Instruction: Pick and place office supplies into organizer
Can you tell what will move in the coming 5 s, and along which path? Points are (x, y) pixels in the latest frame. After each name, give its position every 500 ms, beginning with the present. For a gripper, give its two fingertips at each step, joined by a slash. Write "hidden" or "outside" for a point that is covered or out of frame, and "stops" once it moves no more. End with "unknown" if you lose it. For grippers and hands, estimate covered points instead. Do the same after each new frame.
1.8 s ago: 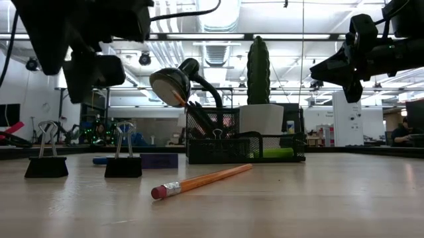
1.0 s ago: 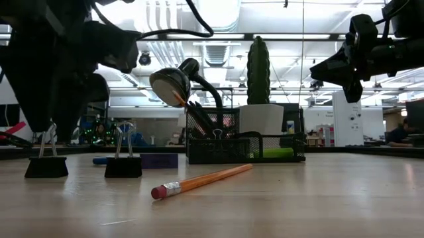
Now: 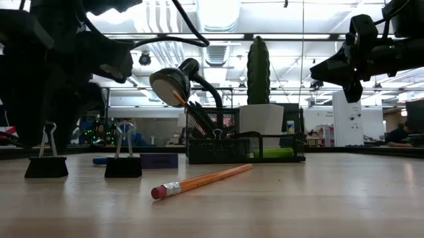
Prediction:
black binder clip: (46, 157) (47, 157) (53, 146) (101, 123) (174, 97) (202, 106) (208, 131) (209, 138) (209, 141) stops
robot's left gripper: (57, 150)/(33, 143) (60, 148)/(41, 141) (50, 141)/(50, 141) (118, 109)/(118, 109) (189, 81)/(189, 81) (202, 92)/(202, 92) (199, 115)/(199, 115) (196, 117)/(196, 117) (197, 117)/(197, 117) (196, 118)/(197, 117) (196, 96)/(196, 93)

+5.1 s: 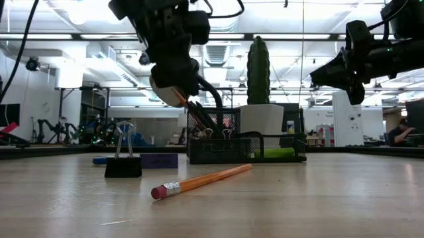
purple eraser: (159, 161) (159, 161) (159, 161) (159, 161) (159, 161) (160, 160) (164, 156) (177, 143) (216, 101) (216, 108) (214, 115)
robot's left gripper: (195, 91)/(195, 88) (182, 75)/(181, 69) (173, 108)/(171, 100) (162, 138)/(160, 133) (154, 164)/(153, 161) (163, 162)/(162, 159) (162, 160)/(162, 160) (180, 143)/(180, 142) (221, 95)/(221, 95) (218, 105)/(218, 105) (214, 124)/(214, 124)

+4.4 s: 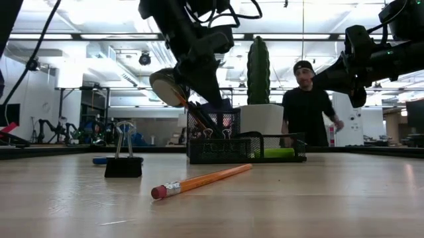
purple eraser: (216, 106) (215, 113) (213, 120) (212, 128) (214, 138) (215, 141) stops
robot's left gripper: (218, 104)/(218, 104) (216, 122)/(216, 122) (213, 123)/(214, 123) (213, 124)/(215, 123) (216, 118)/(221, 116) (226, 78)/(230, 71) (213, 64)/(211, 55) (161, 84)/(155, 71) (133, 105)/(122, 95) (127, 131)/(115, 124) (130, 141)/(119, 135)

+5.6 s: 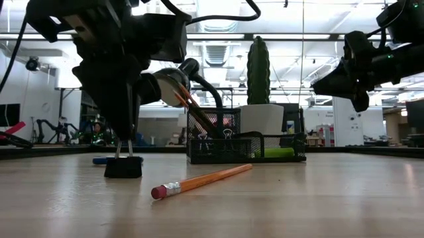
black binder clip: (123, 157) (127, 151) (145, 141) (184, 126) (221, 112) (234, 110) (233, 117) (231, 120) (231, 124) (229, 138) (229, 141)
robot's left gripper: (128, 138)/(127, 137) (128, 137)/(128, 137) (145, 122)/(145, 122) (182, 105)/(182, 105) (219, 95)/(219, 95) (234, 97)/(234, 97) (227, 106)/(227, 106) (227, 106)/(227, 106) (227, 106)/(227, 106) (227, 106)/(228, 106) (236, 63)/(238, 61)

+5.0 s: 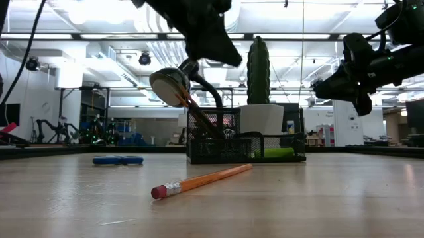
blue-handled scissors: (118, 160) (118, 160) (118, 160) (118, 160) (118, 160) (117, 160) (116, 160) (115, 161) (117, 161) (121, 151) (132, 122)
robot's left gripper: (236, 63)/(238, 61) (191, 25)/(188, 21) (133, 73)/(114, 65) (129, 125)/(107, 124) (136, 144)/(115, 146) (136, 150)/(115, 152) (133, 157)/(112, 159) (130, 162)/(109, 164) (125, 163)/(117, 164) (133, 151)/(126, 152) (143, 116)/(137, 116)
robot's right gripper: (313, 92)/(314, 95) (313, 93)/(314, 96) (313, 95)/(314, 98) (315, 100)/(316, 103) (316, 102)/(317, 105) (316, 103)/(317, 105) (316, 103)/(317, 106) (316, 106)/(317, 109) stops

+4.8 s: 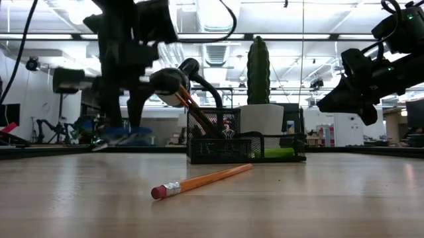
blue-handled scissors: (123, 137) (145, 100) (175, 67) (214, 40) (237, 28) (235, 54) (231, 73) (229, 88) (232, 96) (234, 99) (234, 102)
robot's left gripper: (134, 134)/(127, 135) (158, 88)/(152, 86) (199, 35)/(196, 31) (232, 2)/outside outside (235, 30)/(238, 29) (224, 45)/(227, 43) (227, 60)/(229, 59) (231, 74)/(234, 73) (232, 72)/(235, 70) (231, 71)/(238, 67)

